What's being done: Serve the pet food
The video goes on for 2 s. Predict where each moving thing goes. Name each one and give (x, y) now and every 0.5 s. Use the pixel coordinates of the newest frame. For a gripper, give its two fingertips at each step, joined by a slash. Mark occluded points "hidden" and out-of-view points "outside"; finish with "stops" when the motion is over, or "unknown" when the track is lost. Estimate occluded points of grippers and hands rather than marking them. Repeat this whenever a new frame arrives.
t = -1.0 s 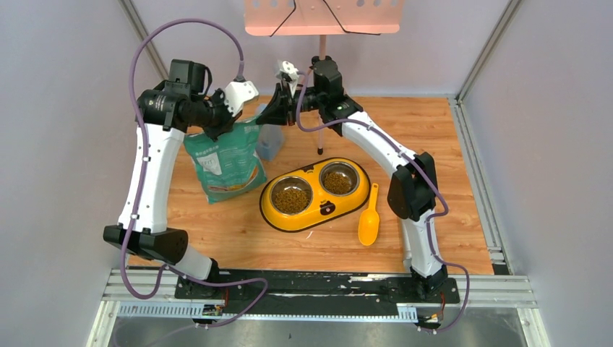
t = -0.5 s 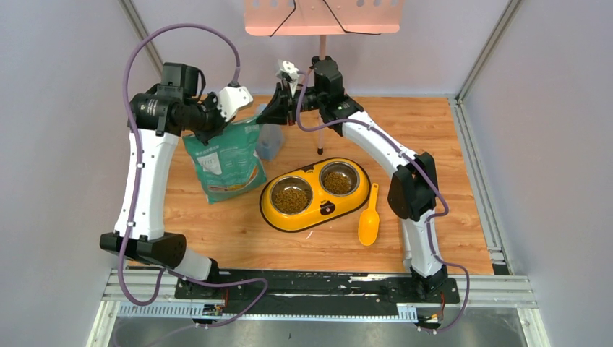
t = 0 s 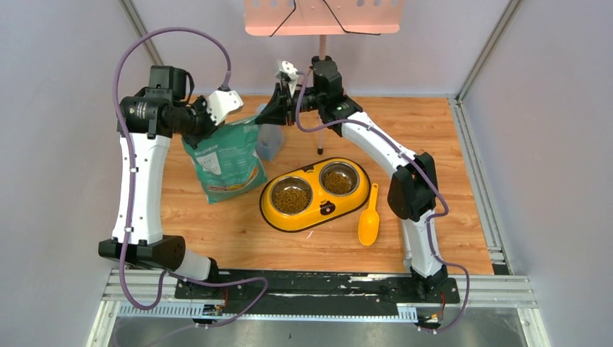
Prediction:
robot's left gripper: (209, 136)/(209, 136) (192, 136)/(192, 136) (187, 137)/(187, 137) (180, 131)/(188, 140) (159, 108)/(184, 132)
robot's right gripper: (257, 120)/(257, 119) (257, 120)/(257, 119) (257, 120)/(257, 119) (259, 121)/(259, 112) (282, 107)/(281, 94)

